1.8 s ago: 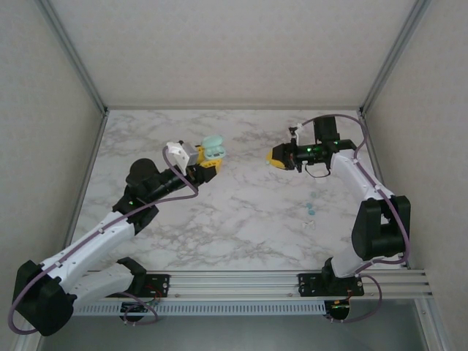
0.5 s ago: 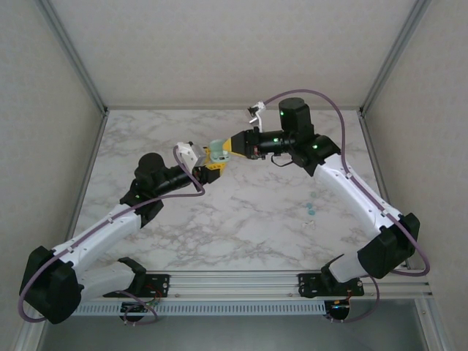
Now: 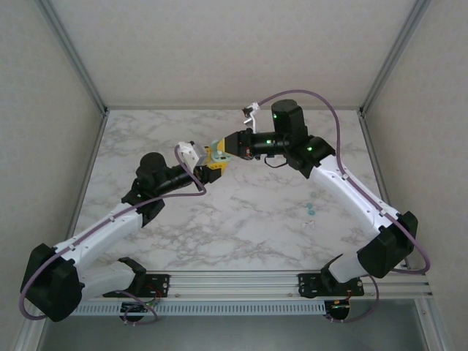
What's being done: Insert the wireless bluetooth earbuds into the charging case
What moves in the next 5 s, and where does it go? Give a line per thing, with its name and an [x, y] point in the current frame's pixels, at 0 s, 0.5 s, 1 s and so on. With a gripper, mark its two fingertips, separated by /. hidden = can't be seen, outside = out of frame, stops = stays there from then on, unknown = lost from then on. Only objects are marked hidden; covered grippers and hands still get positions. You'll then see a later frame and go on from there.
robot's right gripper: [218, 148]/[219, 149] [215, 148]/[217, 149] [215, 148]/[217, 149] [216, 149]/[220, 150] [214, 148]/[220, 150] [214, 150]/[220, 150] [217, 153]/[220, 152] [220, 157]/[222, 156] [219, 158]/[222, 157] [221, 152]/[227, 151] [221, 151]/[227, 149]

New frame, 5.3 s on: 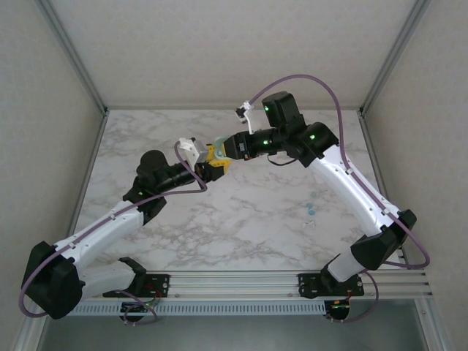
mint green earbud: [313, 195] [313, 195] [313, 195] [313, 195] [313, 195] [313, 195] [312, 194] [311, 194] [308, 192] [304, 190] [301, 188]
robot's right gripper: [221, 150]/[226, 149] [221, 154]/[225, 151] [221, 157]/[224, 152] [220, 159]/[225, 151] [233, 156]/[239, 148] [307, 160]/[316, 164] [308, 188]/[318, 192] [304, 191]/[313, 195] [294, 191]/[303, 196] [288, 182]/[297, 186] [294, 180]/[304, 183]

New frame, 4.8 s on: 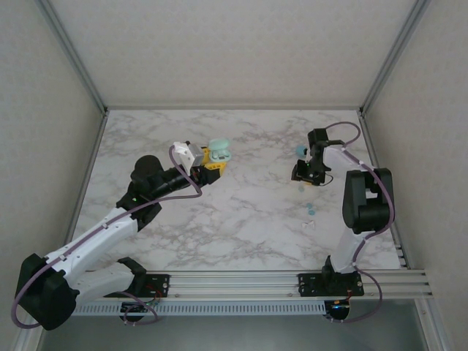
mint green earbud: [301, 188] [301, 188] [300, 188] [297, 187] [294, 186] [292, 188] [290, 192] [288, 195] [288, 195] [288, 196] [280, 184]
robot's right gripper: [294, 180]/[304, 183] [293, 185]/[303, 188] [288, 188]/[298, 191] [276, 184]/[285, 187] [286, 174]/[296, 177] [283, 181]/[293, 184] [279, 190]/[288, 192] [281, 190]/[289, 192] [282, 192]/[290, 191] [283, 196]/[290, 195] [285, 196]/[289, 195]

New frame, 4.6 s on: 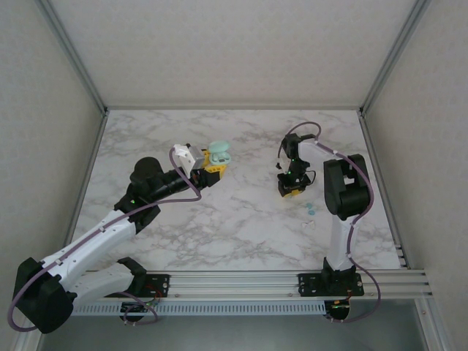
mint green charging case: [219, 153] [221, 153] [222, 154] [225, 154] [228, 153] stops
mint green earbud: [216, 158] [217, 159] [219, 159] [221, 159] [224, 158] [224, 157] [225, 156] [225, 157] [225, 157] [225, 158] hidden
mint green earbud: [288, 196] [279, 181] [269, 166] [256, 157] [241, 156] [235, 157] [234, 156] [234, 157] [234, 157] [233, 158] hidden
robot's left gripper: [218, 155]/[224, 163] [219, 155]/[224, 163] [219, 155]/[224, 163] [225, 156]/[230, 164] stops
robot's right gripper: [283, 197]/[290, 196] [285, 196]/[289, 195] [274, 177]/[277, 177] [254, 152]/[255, 153] [238, 152]/[239, 153] [235, 153]/[236, 154] [234, 153]/[235, 153] [233, 151]/[236, 152] [234, 149]/[240, 150] [241, 131]/[249, 134] [231, 141]/[240, 145]

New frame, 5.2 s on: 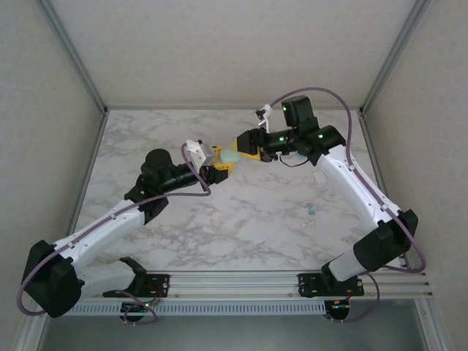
mint green charging case: [230, 156] [230, 153] [229, 150] [228, 148] [230, 168] stops
robot's left gripper: [228, 153]/[233, 162] [230, 148]/[235, 157] [230, 148]/[235, 157] [221, 147]/[232, 162] [180, 153]/[200, 166] [174, 155]/[196, 166] [176, 154]/[198, 164] [176, 152]/[199, 163] [180, 153]/[205, 166] stops
robot's right gripper: [232, 149]/[240, 154] [229, 154]/[233, 160] [230, 154]/[231, 157] [229, 150]/[231, 152] [226, 168]/[229, 171] [220, 167]/[224, 170] [226, 171]/[236, 176] [284, 140]/[296, 145] [293, 134]/[307, 139] [292, 147]/[304, 151] [293, 155]/[305, 155]

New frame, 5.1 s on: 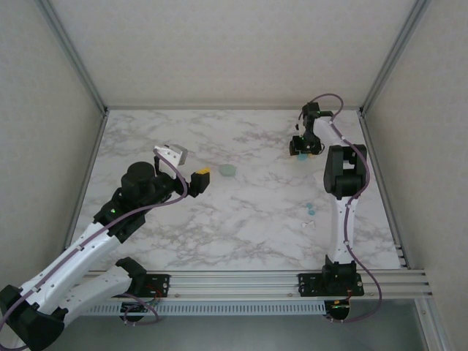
blue charging case: [302, 154] [301, 156] [266, 152] [252, 156] [251, 155] [250, 153] [248, 149] stops
robot's left gripper: [181, 155]/[207, 167] [179, 151]/[205, 159] [198, 143]/[218, 144] [230, 146]/[244, 147] [242, 150]/[252, 152] [247, 154]/[250, 154] [242, 149]/[245, 147] [241, 144]/[243, 142] stops
robot's right gripper: [293, 155]/[305, 155] [294, 158]/[303, 157] [257, 152]/[264, 144] [245, 165]/[250, 154] [243, 162]/[249, 152] [242, 165]/[248, 154] [253, 163]/[263, 146] [247, 160]/[253, 144] stops

